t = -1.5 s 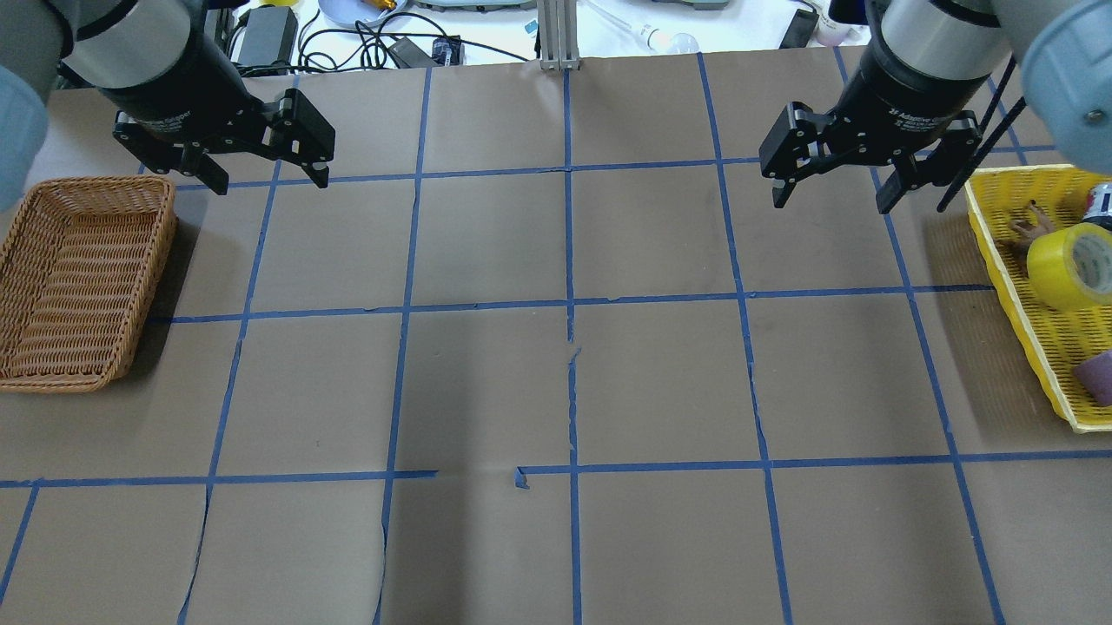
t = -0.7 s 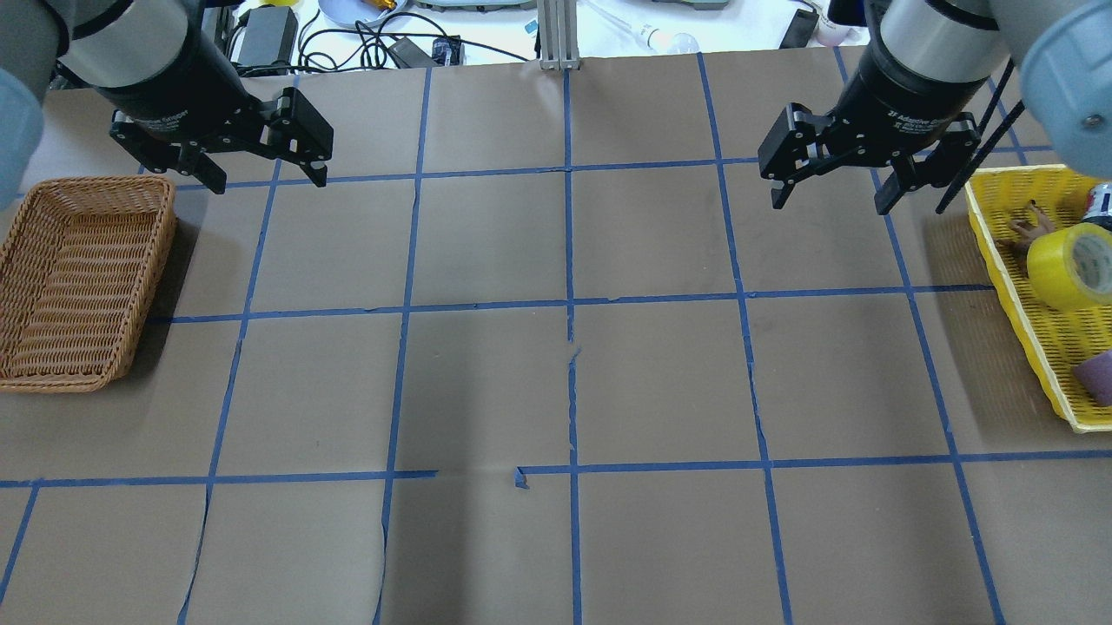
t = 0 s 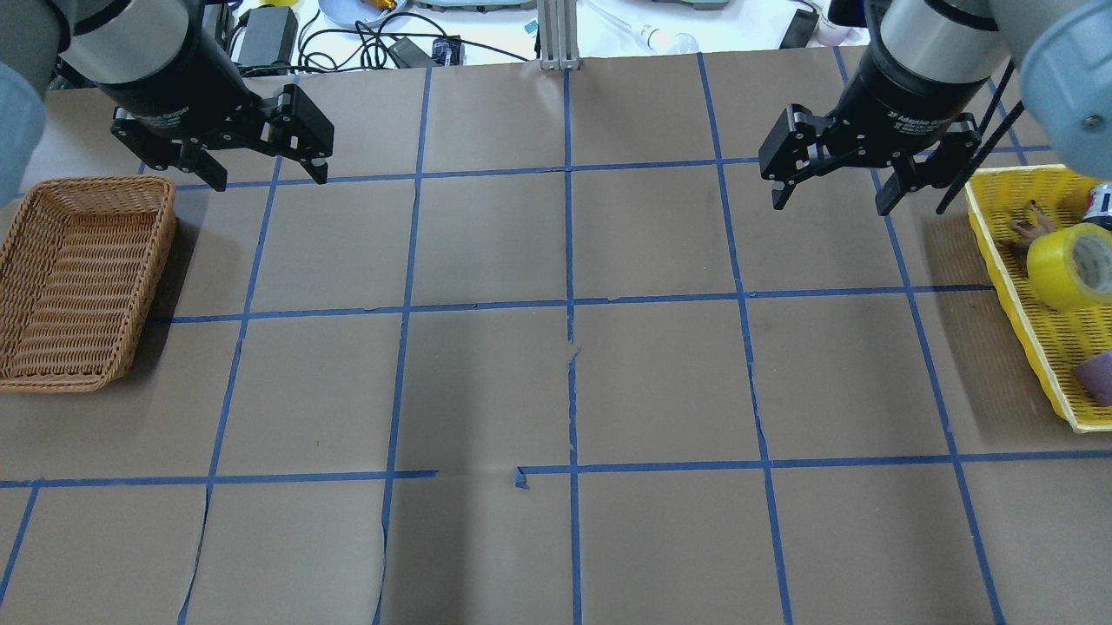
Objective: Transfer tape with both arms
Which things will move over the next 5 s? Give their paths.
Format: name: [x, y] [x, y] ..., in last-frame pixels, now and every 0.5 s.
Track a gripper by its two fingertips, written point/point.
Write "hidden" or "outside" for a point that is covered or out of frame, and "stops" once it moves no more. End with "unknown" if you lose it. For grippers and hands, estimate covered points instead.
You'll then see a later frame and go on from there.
robot's right gripper: [780, 203]/[875, 209] [780, 205]/[875, 210] [781, 205]/[876, 211] [780, 206]/[875, 212] [782, 208]/[877, 213] [889, 183]/[990, 179] [978, 172]/[1066, 169] [1044, 206]/outside [1055, 234]/outside [1047, 241]/[1109, 252] [1059, 249]/[1080, 254]

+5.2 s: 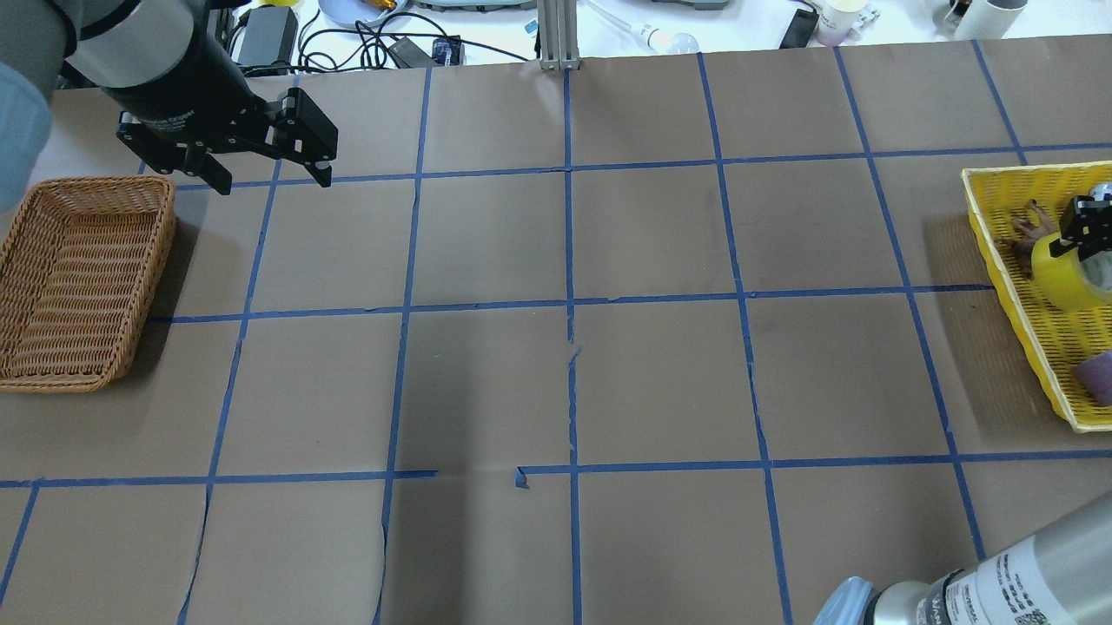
yellow tape roll: [1077, 271] [1023, 224] [904, 193] [706, 195] [633, 209] [595, 222] [565, 232] stops
robot's left gripper: [234, 188]/[325, 179] [234, 188]/[325, 180] [234, 188]/[326, 180] [233, 187]/[325, 180] [233, 188]/[324, 180] [232, 187]/[324, 180] [232, 187]/[323, 179] [232, 187]/[324, 180] [241, 175]/[331, 166] [356, 148]/[432, 134] [467, 172]/[531, 161]
robot's right gripper: [1069, 245]/[1084, 248] [1070, 204]/[1087, 207] [862, 165]/[878, 170] [662, 168]/[674, 176] [586, 188]/[595, 196] [555, 199]/[564, 208] [538, 198]/[557, 217] [567, 143]/[614, 178] [736, 90]/[804, 119] [850, 183]/[939, 203] [812, 220]/[903, 231]

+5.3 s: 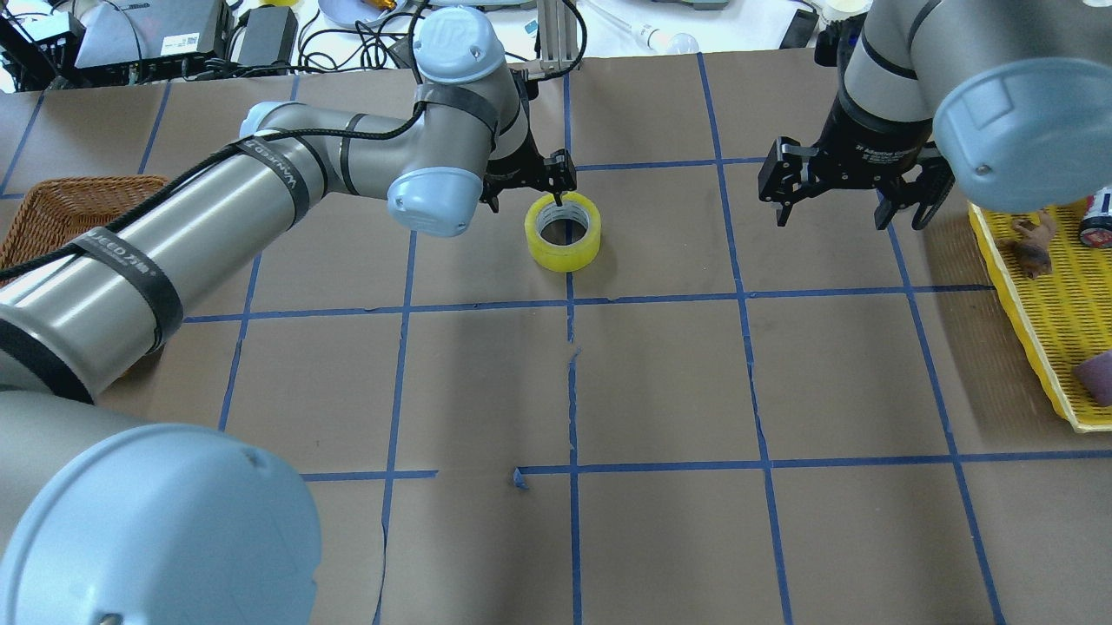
yellow tape roll: [563, 231] [563, 231] [563, 230] [565, 224] [452, 178] [324, 164] [182, 197] [62, 231] [67, 270] [79, 279] [87, 285]
robot's left gripper: [497, 203]/[557, 196] [516, 224]/[563, 220] [525, 235]/[557, 232] [527, 224]/[541, 223] [405, 173]/[420, 172] [223, 158]/[237, 159] [65, 193]/[79, 195] [15, 232]/[27, 235] [32, 255]/[43, 259] [38, 256]/[61, 262] [82, 197]/[134, 210]
robot's right gripper: [784, 219]/[874, 223] [762, 179]/[850, 177] [765, 180]/[854, 178] [777, 194]/[867, 189] [779, 198]/[870, 192] [778, 201]/[869, 194] [778, 202]/[868, 192] [777, 200]/[867, 190] [776, 201]/[866, 192] [775, 209]/[864, 199] [789, 212]/[879, 201]

